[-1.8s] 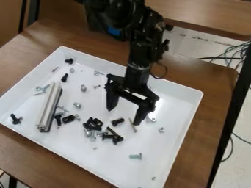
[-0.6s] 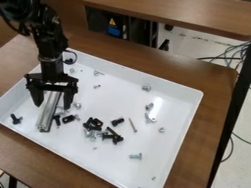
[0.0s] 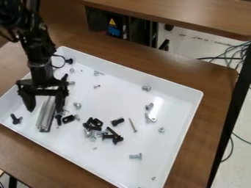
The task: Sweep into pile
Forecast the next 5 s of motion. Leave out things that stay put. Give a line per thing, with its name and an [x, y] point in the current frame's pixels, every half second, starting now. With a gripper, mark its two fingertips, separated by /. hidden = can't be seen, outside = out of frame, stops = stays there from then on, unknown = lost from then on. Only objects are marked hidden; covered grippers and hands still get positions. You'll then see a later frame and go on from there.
aluminum extrusion bar: [49, 107] [49, 108] [67, 108] [116, 119] [152, 134] [162, 139] [134, 126] [81, 107] [56, 99] [83, 104] [122, 115]
black socket bolt: [118, 122] [118, 122] [118, 122] [118, 122] [118, 122] [118, 122] [103, 120] [65, 113] [40, 106] [41, 105] [42, 104]
black countersunk screw: [58, 120] [58, 120] [59, 124] [62, 134] [67, 140] [73, 140] [71, 142] [62, 144] [60, 144] stops
long thin screw: [133, 125] [133, 125] [133, 125] [133, 125] [133, 125] [133, 125] [133, 125] hidden hidden hidden [47, 103]
black oblong nut: [68, 119] [68, 119] hidden hidden [71, 119] [71, 119] [70, 116] [64, 107] [45, 97] [42, 97] [40, 97]
black oblong nut: [97, 122] [97, 122] [97, 122] [97, 122] [97, 122] [97, 122] [86, 121] [57, 117] [34, 112] [31, 113] [30, 113]
black countersunk screw: [107, 137] [107, 137] [107, 137] [107, 137] [107, 137] [107, 137] [94, 134] [59, 127] [33, 120] [32, 122] [31, 123]
black countersunk screw: [118, 140] [118, 140] [118, 140] [118, 140] [118, 141] [118, 141] [103, 139] [65, 128] [41, 120] [37, 122] [35, 123]
silver hex bolt: [93, 136] [93, 136] [93, 136] [93, 136] [93, 136] [93, 136] [87, 137] [77, 140] stops
silver round-head bolt: [87, 133] [87, 133] [87, 133] [87, 133] [87, 133] [87, 133] [79, 133] [56, 134] [37, 127] [46, 134] [52, 138]
short silver bolt: [149, 106] [149, 106] [149, 106] hidden hidden hidden hidden [134, 85] [133, 87] hidden hidden
short black bolt: [64, 78] [64, 78] [64, 78] [64, 78] [64, 78] [64, 78] [64, 78] [64, 78] hidden hidden [58, 72]
short silver bolt: [78, 105] [78, 105] [77, 106] [76, 106] [76, 106] [76, 106] [75, 105] [75, 102] hidden hidden [51, 92]
short silver bolt: [71, 83] [73, 85] hidden hidden [82, 88] [81, 89] [79, 89] hidden hidden hidden [58, 83]
black robot gripper: [31, 112]/[59, 113] [40, 112]/[58, 114] [60, 108]/[75, 112] [111, 117]/[124, 124] [147, 132]/[159, 139] [155, 135]/[169, 143] [128, 123]/[141, 130] [75, 106]/[88, 112] [51, 97]/[64, 103] [78, 101]/[91, 108] [116, 111]/[129, 120]

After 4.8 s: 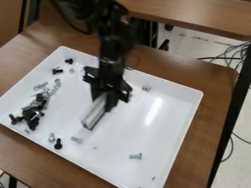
aluminum extrusion bar: [100, 107] [155, 126] [166, 128] [126, 107] [94, 93] [73, 87] [58, 86] [59, 84] [107, 88] [147, 147] [155, 157]
silver round-head bolt: [52, 138] [53, 137] [48, 138] [43, 137] [38, 134] stops
short silver bolt: [146, 88] [146, 88] [146, 88] hidden hidden hidden hidden hidden [55, 75] stops
short silver bolt: hidden [133, 102] [135, 102] hidden hidden hidden hidden hidden [50, 81] stops
short black bolt: [57, 71] [58, 73] [59, 75] [61, 76] [61, 76] [61, 76] hidden hidden [49, 73] stops
short silver bolt: [58, 83] [58, 83] [58, 83] [58, 83] [58, 83] [58, 83] hidden hidden [46, 86] stops
black robot gripper: [94, 103]/[107, 111] [148, 122]/[162, 132] [160, 125]/[173, 134] [121, 105]/[133, 111] [89, 93]/[100, 97] [67, 84]/[79, 89] [52, 84]/[65, 89] [52, 82]/[67, 86] [102, 86]/[116, 90] [141, 143]/[157, 150] [148, 154]/[164, 161]

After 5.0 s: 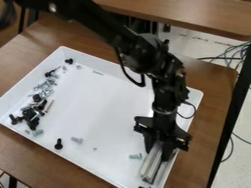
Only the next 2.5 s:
aluminum extrusion bar: [155, 157] [111, 141] [68, 125] [46, 112] [60, 106] [73, 103]
silver hex bolt: [136, 156] hidden hidden hidden [27, 116] [29, 115]
black socket bolt: [42, 104] [42, 104] [42, 104] hidden [36, 99] [36, 99]
black countersunk screw: [58, 144] [47, 141] [37, 137] [24, 130] [21, 128] [20, 128]
long thin screw: [49, 106] hidden hidden hidden [38, 103] [38, 103]
black oblong nut: [37, 98] [37, 98] [37, 98] hidden [33, 95] [33, 95]
black oblong nut: [30, 113] [29, 113] [29, 112] [23, 106] [23, 104] [23, 103]
black countersunk screw: [31, 123] [30, 123] [30, 123] [22, 117] [16, 117] [13, 117]
black countersunk screw: [35, 123] [34, 123] [34, 123] [25, 119] [19, 119] [17, 120]
silver hex bolt: [77, 140] hidden hidden hidden [25, 122] [25, 122]
silver round-head bolt: [38, 133] hidden hidden hidden [23, 109] [23, 109]
black robot gripper: [148, 154]/[164, 161] [105, 138]/[120, 144] [63, 122]/[76, 128] [41, 109]/[54, 115] [53, 103]/[67, 108] [67, 101]/[80, 106]

